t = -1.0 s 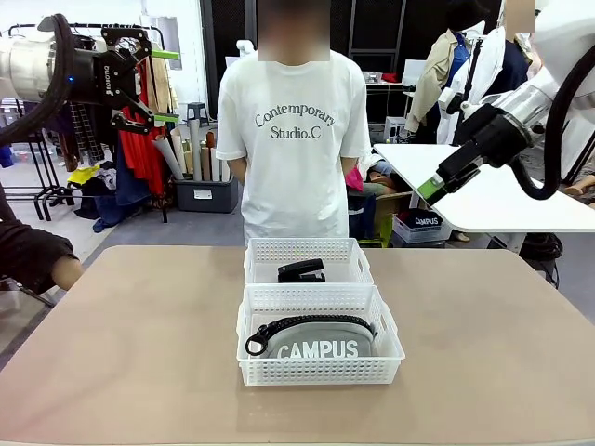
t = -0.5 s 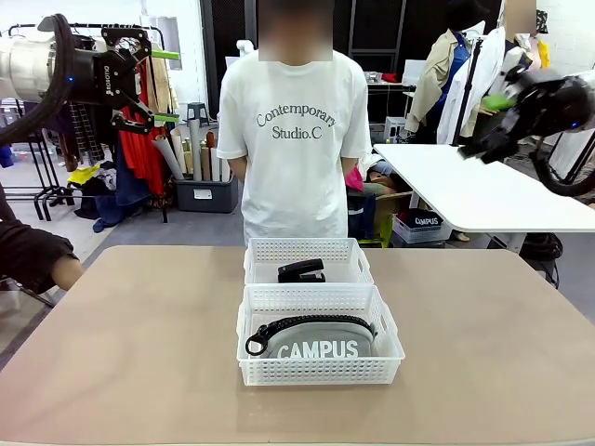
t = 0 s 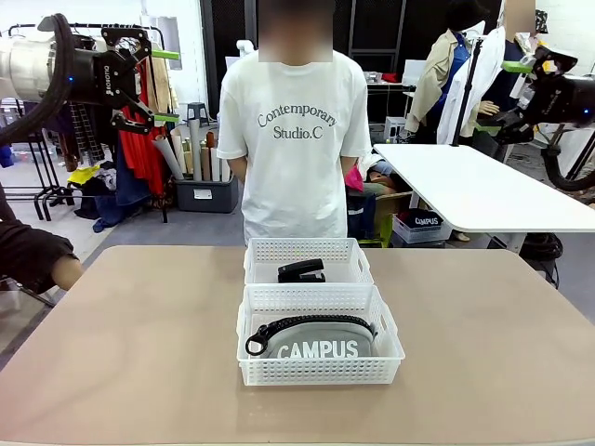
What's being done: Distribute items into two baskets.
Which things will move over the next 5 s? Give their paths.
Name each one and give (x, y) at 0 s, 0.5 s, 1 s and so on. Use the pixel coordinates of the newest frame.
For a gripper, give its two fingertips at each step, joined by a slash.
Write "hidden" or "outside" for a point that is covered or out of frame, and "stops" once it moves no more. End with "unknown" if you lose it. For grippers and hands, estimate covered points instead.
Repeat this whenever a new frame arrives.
robot's right gripper: (478, 124)/(503, 70) (467, 113)/(483, 59) (453, 112)/(464, 59) stops

